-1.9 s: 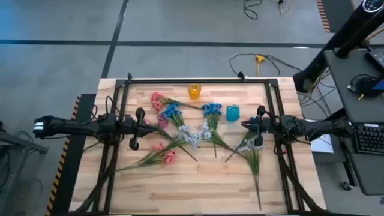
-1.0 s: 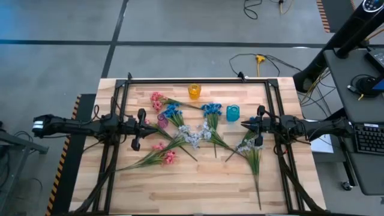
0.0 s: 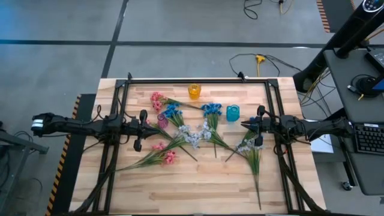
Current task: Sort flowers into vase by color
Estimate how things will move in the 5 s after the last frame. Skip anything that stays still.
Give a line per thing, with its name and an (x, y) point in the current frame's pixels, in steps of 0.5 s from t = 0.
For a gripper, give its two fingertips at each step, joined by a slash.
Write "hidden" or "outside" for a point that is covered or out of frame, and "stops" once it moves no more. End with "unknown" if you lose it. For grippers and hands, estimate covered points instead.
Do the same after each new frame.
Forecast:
robot's left gripper: (160, 132)/(160, 132) (156, 131)/(156, 132) (141, 144)/(141, 145) (145, 140)/(144, 141) (161, 148)/(161, 148) (163, 149)/(163, 149) (174, 147)/(174, 147) (176, 143)/(178, 147) (174, 140)/(177, 148) stops

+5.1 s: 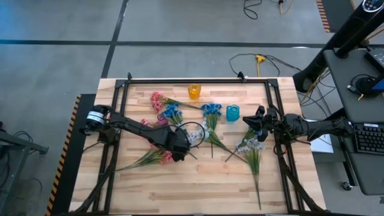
pale lavender flower bunch: (178, 142) (178, 142) (178, 141) (179, 140) (180, 138) (182, 135) (185, 132) (172, 116) (156, 101) (153, 99) (152, 99)
pale lavender flower bunch: (211, 139) (211, 139) (210, 139) (209, 139) (206, 140) (203, 143) (199, 146) stops
robot's left gripper: (172, 137)/(176, 144) (172, 138)/(176, 145) (174, 140)/(175, 143) (174, 140)/(174, 141) (175, 138)/(175, 140) (181, 135)/(182, 137) (186, 131)/(186, 132) (176, 117)/(176, 119) (159, 102)/(160, 103) (155, 99)/(156, 100) (155, 99)/(156, 101)

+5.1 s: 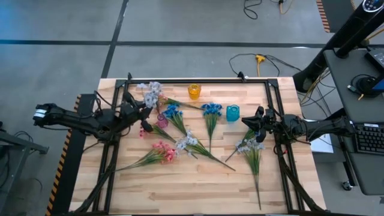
pale lavender flower bunch: (152, 98) (155, 100) (154, 100) (158, 104) (166, 107) (167, 104) stops
robot's left gripper: (156, 100)/(157, 101) (157, 101)/(158, 102) (157, 100)/(160, 104) (158, 103)/(162, 109) (150, 105)/(157, 115) (144, 108)/(150, 118) (142, 105)/(150, 116) (145, 113)/(151, 126) (145, 118)/(150, 131) (142, 116)/(148, 129) (142, 115)/(147, 128)
robot's right gripper: (240, 122)/(240, 121) (240, 122)/(240, 121) (240, 122)/(240, 121) (240, 122)/(240, 121) (240, 122)/(240, 121) (239, 128)/(239, 127) (235, 136)/(235, 135) (230, 146)/(230, 145) (214, 150)/(216, 148) (206, 136)/(214, 132) (207, 133)/(214, 130)

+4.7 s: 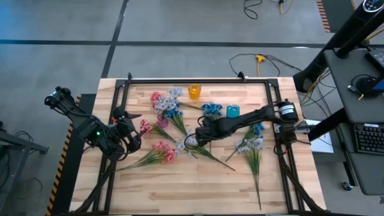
blue flower bunch: (211, 119) (208, 120) (206, 120) (204, 117) (202, 106) (210, 95) (226, 87) (242, 84) (248, 83) (245, 83) (244, 82)
robot's left gripper: (142, 116)/(147, 129) (142, 115)/(147, 128) (142, 114)/(148, 127) (142, 114)/(148, 127) (142, 111)/(149, 124) (143, 112)/(151, 124) (145, 122)/(149, 135) stops
robot's right gripper: (206, 135)/(214, 131) (207, 133)/(213, 130) (208, 132)/(210, 131) (209, 129)/(210, 129) (211, 117)/(212, 116) (210, 110)/(210, 110) (225, 101)/(225, 101) (231, 96)/(232, 95) (240, 95)/(241, 95) stops

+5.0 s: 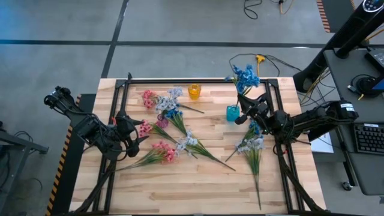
blue flower bunch: (244, 82) (241, 87) (236, 91) (231, 92) stops
robot's left gripper: (144, 123)/(149, 136) (144, 123)/(149, 136) (144, 123)/(149, 136) (144, 121)/(150, 133) (147, 126)/(153, 138) (147, 141)/(151, 154) (150, 152)/(153, 164) (158, 166)/(159, 180) (165, 168)/(165, 182) (170, 166)/(169, 181) (167, 157)/(167, 172)
robot's right gripper: (238, 95)/(238, 94) (237, 96)/(239, 93) (236, 96)/(240, 92) (234, 100)/(241, 95) (233, 103)/(242, 98) (234, 112)/(242, 106) (219, 134)/(224, 126) (213, 153)/(216, 143) (208, 158)/(211, 147) (204, 157)/(207, 147) (203, 155)/(205, 148)

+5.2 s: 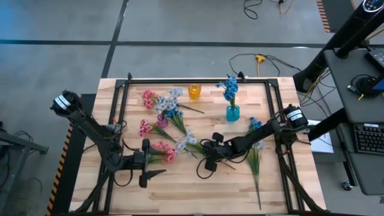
pale lavender flower bunch: (197, 148) (196, 147) (193, 147) (189, 148) (186, 149) (185, 152) (184, 153) (182, 150) (179, 146) (159, 130) (142, 114)
robot's left gripper: (167, 155)/(166, 170) (167, 148)/(168, 162) (166, 146)/(167, 160) (169, 150)/(170, 165) (185, 150)/(184, 165) (199, 151)/(199, 165) (202, 153)/(202, 161) (201, 156)/(201, 157) (197, 154)/(197, 154) (178, 140)/(178, 140) (158, 121)/(158, 121)
robot's right gripper: (203, 153)/(204, 149) (204, 151)/(204, 150) (204, 147)/(205, 146) (200, 149)/(200, 148) (193, 153)/(193, 152) (191, 155)/(191, 153) (191, 154)/(191, 153) (191, 156)/(190, 151) (194, 157)/(193, 147) (202, 151)/(200, 141) (201, 150)/(200, 140)

